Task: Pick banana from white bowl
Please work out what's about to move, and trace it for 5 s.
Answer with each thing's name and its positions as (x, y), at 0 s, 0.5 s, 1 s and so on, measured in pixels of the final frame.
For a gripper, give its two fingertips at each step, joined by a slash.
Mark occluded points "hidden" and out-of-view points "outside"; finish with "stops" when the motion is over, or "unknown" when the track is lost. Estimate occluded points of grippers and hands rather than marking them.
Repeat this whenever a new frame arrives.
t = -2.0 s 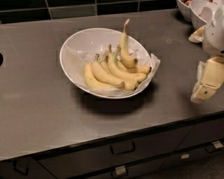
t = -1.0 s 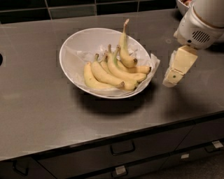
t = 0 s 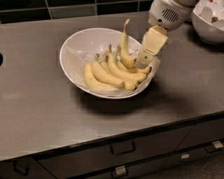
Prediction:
robot gripper: (140, 67)/(150, 23) (126, 61)/(140, 22) (117, 61)/(134, 26) (112, 63)/(130, 29) (111, 65)/(129, 33) (112, 66)/(129, 38) (112, 66)/(129, 42) (114, 67)/(131, 44) (116, 68)/(133, 46) (117, 69)/(134, 47) (117, 70)/(135, 49)

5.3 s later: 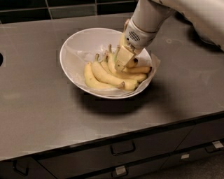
yellow banana: (125, 49) (125, 49) (124, 49) (122, 49) (121, 50) (122, 51) (124, 51) (132, 54) (138, 53) (144, 50) (151, 44)
robot gripper: (118, 71)/(136, 50) (118, 72)/(134, 54) (118, 72)/(132, 58) (118, 72)/(130, 60) (120, 71)/(130, 60) (125, 67)/(134, 58) (128, 67)/(135, 58) (135, 63)/(140, 55) (142, 59)/(146, 52) (149, 56)/(151, 48) (154, 51)/(156, 44)

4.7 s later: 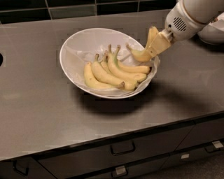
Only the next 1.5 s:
yellow banana: (146, 49) (152, 43) (154, 40) (155, 35)
robot gripper: (150, 55)/(153, 48) (154, 50)/(157, 43) (156, 47)/(158, 39) (159, 43)/(161, 34)

